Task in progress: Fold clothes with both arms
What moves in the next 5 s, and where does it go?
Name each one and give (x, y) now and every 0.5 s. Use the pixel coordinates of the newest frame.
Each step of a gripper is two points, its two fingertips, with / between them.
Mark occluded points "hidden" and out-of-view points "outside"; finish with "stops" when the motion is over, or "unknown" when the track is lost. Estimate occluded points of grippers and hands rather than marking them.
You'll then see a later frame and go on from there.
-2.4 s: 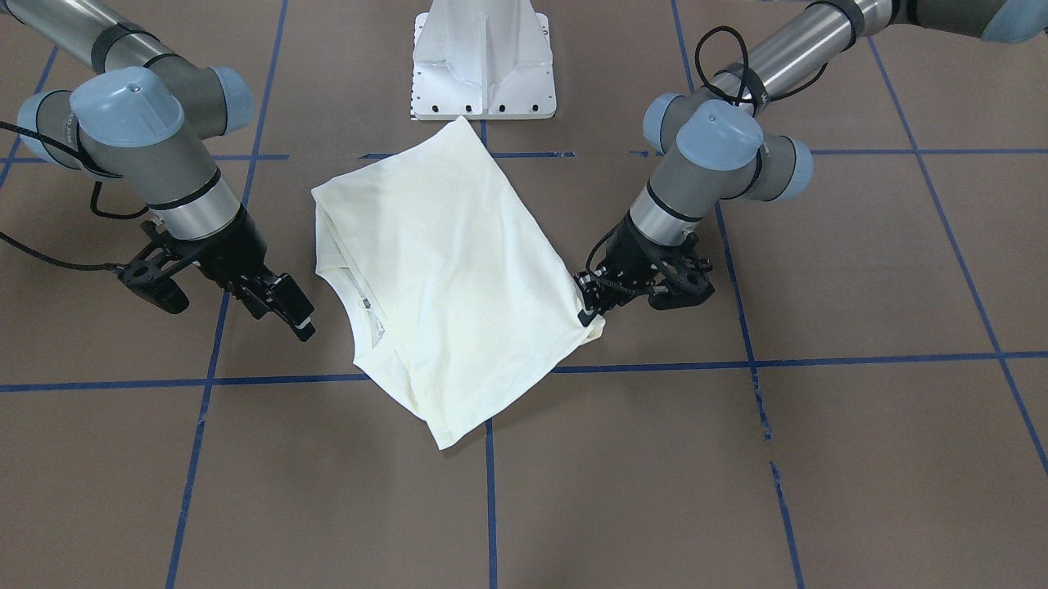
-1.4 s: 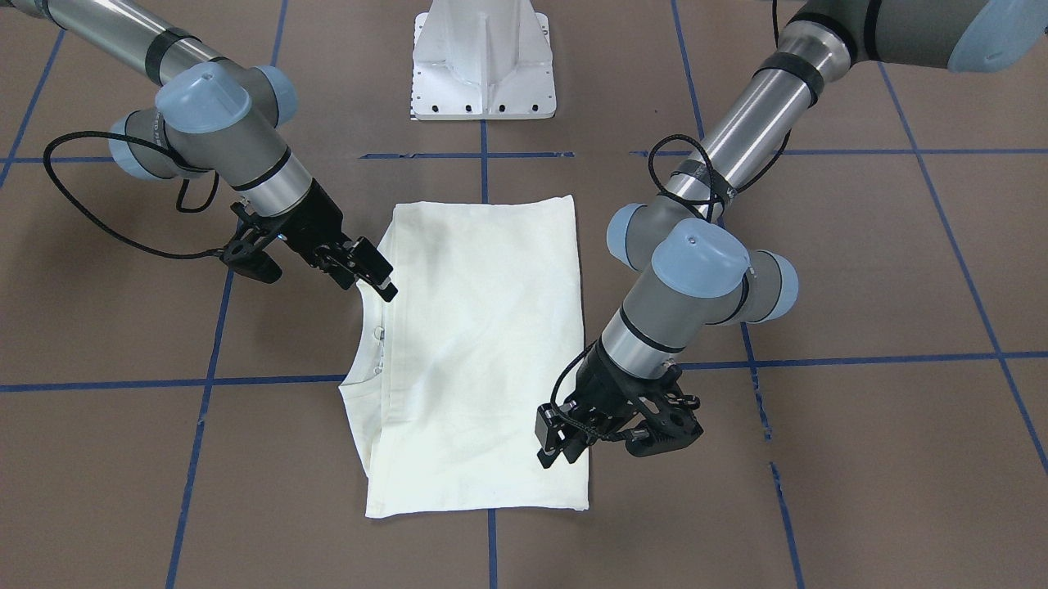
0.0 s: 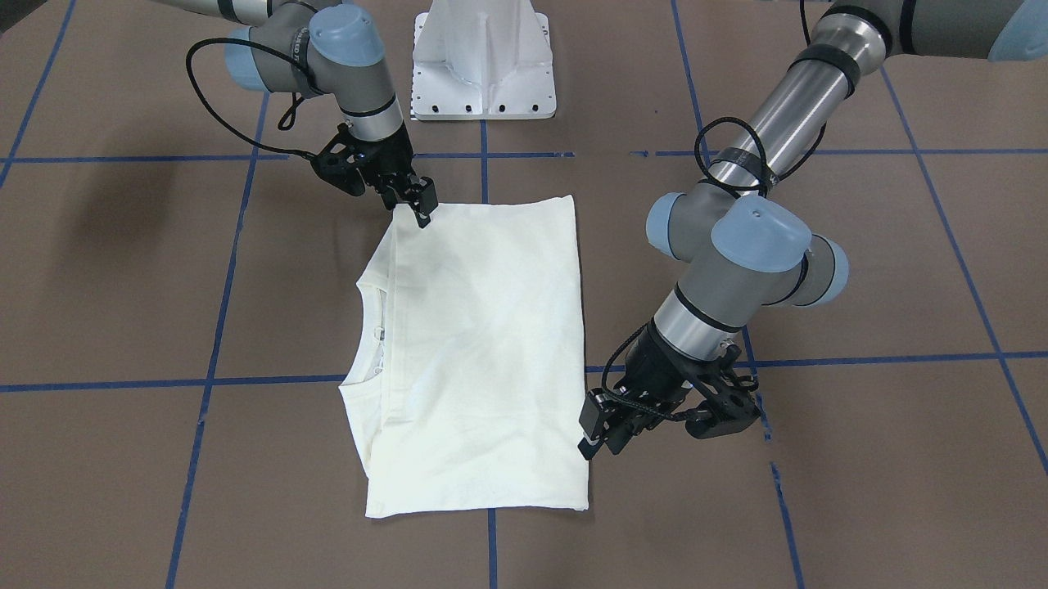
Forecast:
white T-shirt: (472, 360) (472, 360) (469, 355) (467, 350) (464, 344) (463, 342) (463, 342) (463, 340) (456, 270) (449, 254) (444, 285)
robot's left gripper: (609, 451)/(583, 455) (609, 449)/(583, 453) (610, 446)/(584, 450) (581, 376)/(559, 379) (567, 233)/(546, 237) (554, 193)/(534, 199) (554, 188)/(536, 194) (541, 187)/(539, 187) (534, 123)/(533, 123) (521, 93)/(520, 94) (521, 205)/(520, 205)
robot's right gripper: (424, 226)/(392, 209) (419, 227)/(395, 214) (407, 221)/(405, 220) (399, 207)/(396, 206) (389, 203)/(386, 202) (389, 202)/(387, 201) (389, 203)/(387, 201) (391, 200)/(389, 199) (394, 140)/(392, 139) (384, 106)/(382, 105) (372, 225)/(370, 223)

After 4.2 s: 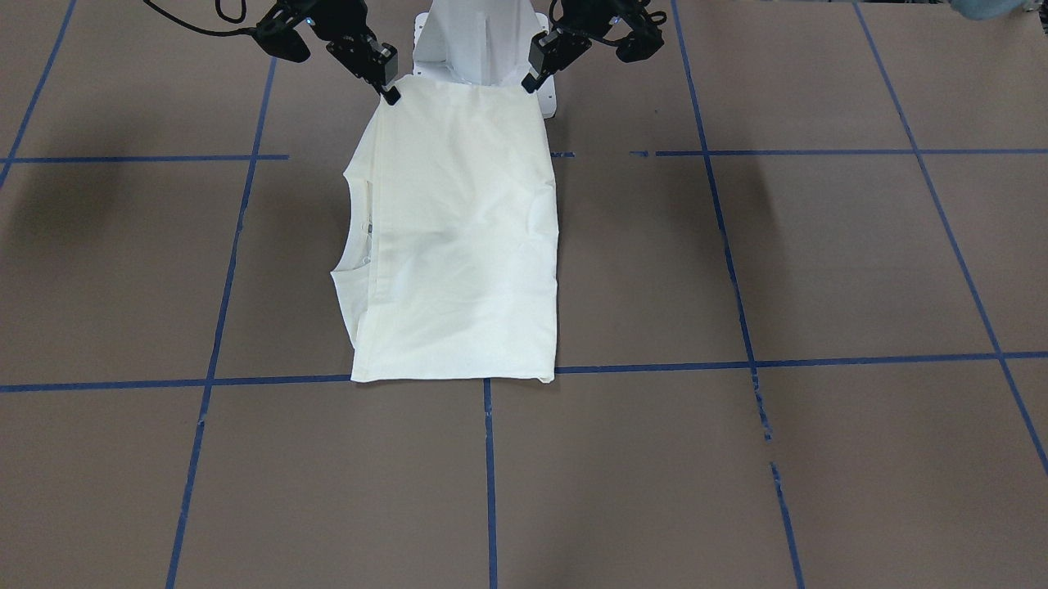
white T-shirt: (452, 237) (447, 268) (441, 299) (438, 324) (443, 338) (445, 347) stops
robot's left gripper: (526, 92)/(526, 92) (518, 142)/(517, 142) (529, 255)/(528, 255) (537, 342)/(537, 342) (566, 418)/(564, 419) (631, 430)/(587, 439) (810, 423)/(756, 418) outside/(1039, 397) outside outside outside
robot's right gripper: (395, 105)/(393, 104) (370, 147)/(368, 147) (369, 265)/(367, 263) (376, 320)/(374, 318) (345, 398)/(328, 384) (288, 432)/(246, 401) (132, 440)/(82, 418) outside outside outside outside

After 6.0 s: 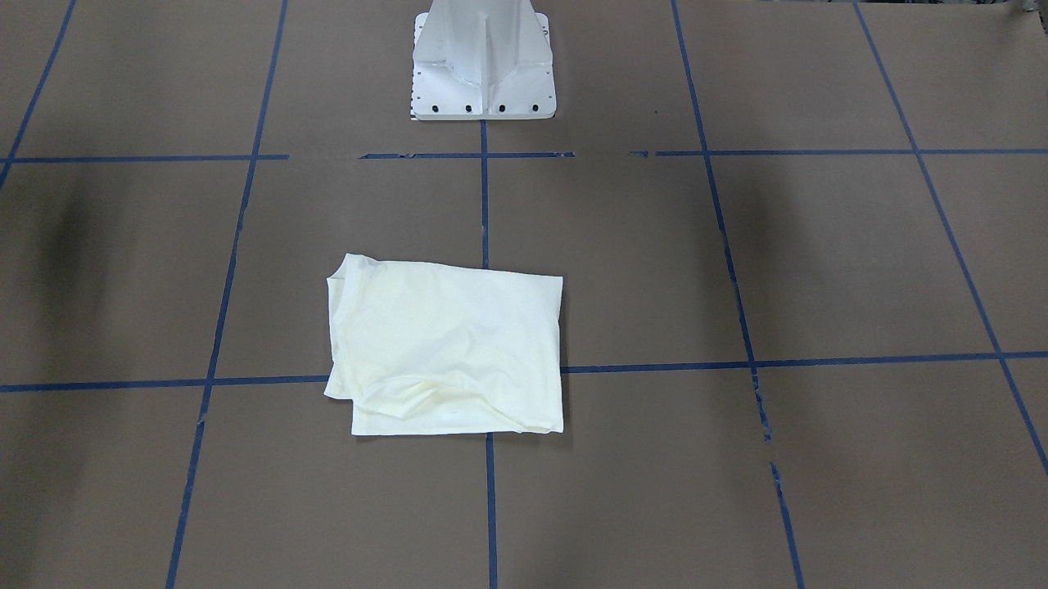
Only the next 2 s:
robot's left gripper: outside outside/(1039, 287) outside/(1021, 279) stops

